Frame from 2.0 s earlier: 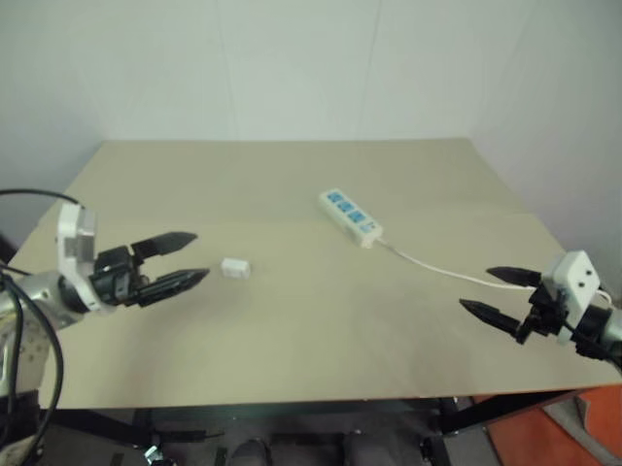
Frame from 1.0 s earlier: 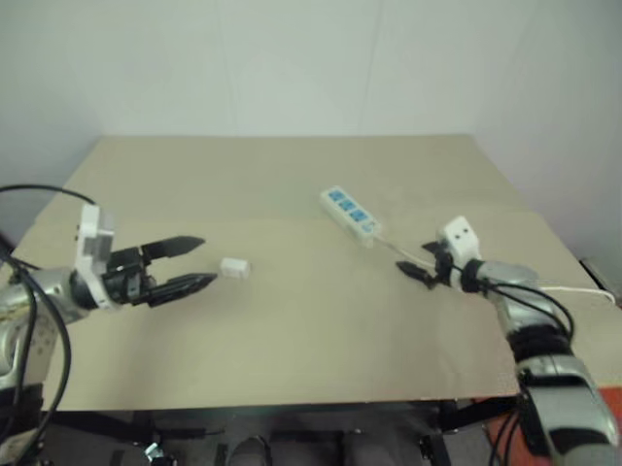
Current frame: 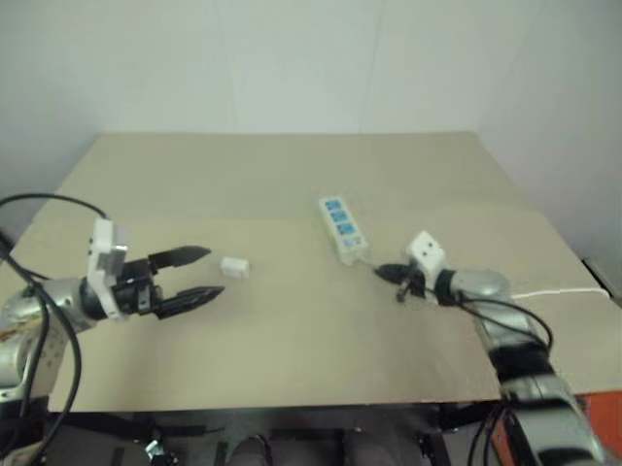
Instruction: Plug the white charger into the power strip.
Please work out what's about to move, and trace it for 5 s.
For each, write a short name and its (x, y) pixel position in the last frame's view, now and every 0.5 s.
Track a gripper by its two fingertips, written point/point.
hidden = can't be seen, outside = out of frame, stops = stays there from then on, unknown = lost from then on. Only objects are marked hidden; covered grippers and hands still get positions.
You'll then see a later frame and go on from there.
white power strip with blue sockets: (343, 230) (336, 262) (334, 268) (334, 268) (337, 270) (342, 286) (321, 317) (310, 317) (303, 314) stops
left gripper: (211, 250)/(224, 287) (221, 248)/(233, 283) (229, 248)/(240, 283) (233, 248)/(245, 284) (237, 240)/(251, 276) (257, 214)/(267, 253) (286, 220)/(272, 257) (266, 247)/(250, 278) (251, 250)/(239, 280) (240, 252)/(230, 282) (238, 258)/(231, 281)
right gripper: (377, 267)/(373, 271) (383, 273)/(360, 297) (374, 273)/(341, 293) (368, 278)/(336, 291) (369, 280)/(338, 292) (381, 293)/(355, 316) (364, 308)/(350, 345) (352, 309)/(338, 346) (346, 308)/(330, 343) stops

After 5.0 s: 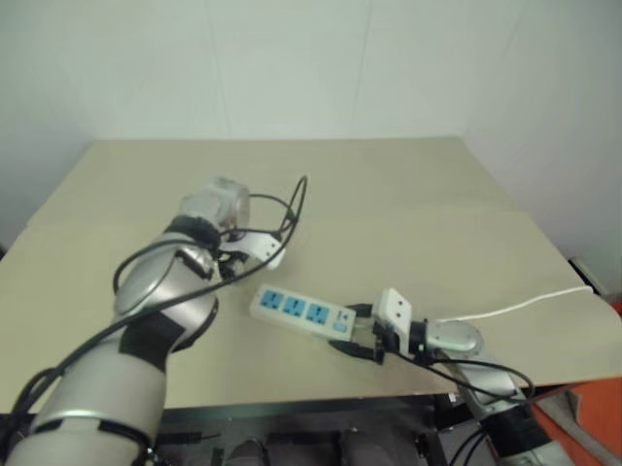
white charger: (228, 270) (228, 270) (261, 277) (293, 285) (315, 297) (314, 299) stops
left gripper: (238, 258)/(231, 281) (235, 264)/(234, 276) (264, 267)/(266, 281) (294, 269)/(299, 285) (314, 278)/(321, 295) (314, 280)/(320, 297) (314, 283)/(320, 301) (315, 288)/(319, 306) (315, 292)/(319, 310) (301, 282)/(304, 312) (259, 268)/(263, 306)
right gripper: (344, 307)/(328, 341) (344, 307)/(328, 341) (341, 301)/(329, 336) (337, 296)/(330, 332) (334, 292)/(329, 329) (333, 292)/(329, 329) (334, 293)/(329, 330) (334, 294)/(329, 330) (334, 295)/(328, 331) (332, 294)/(327, 331) (343, 292)/(339, 330)

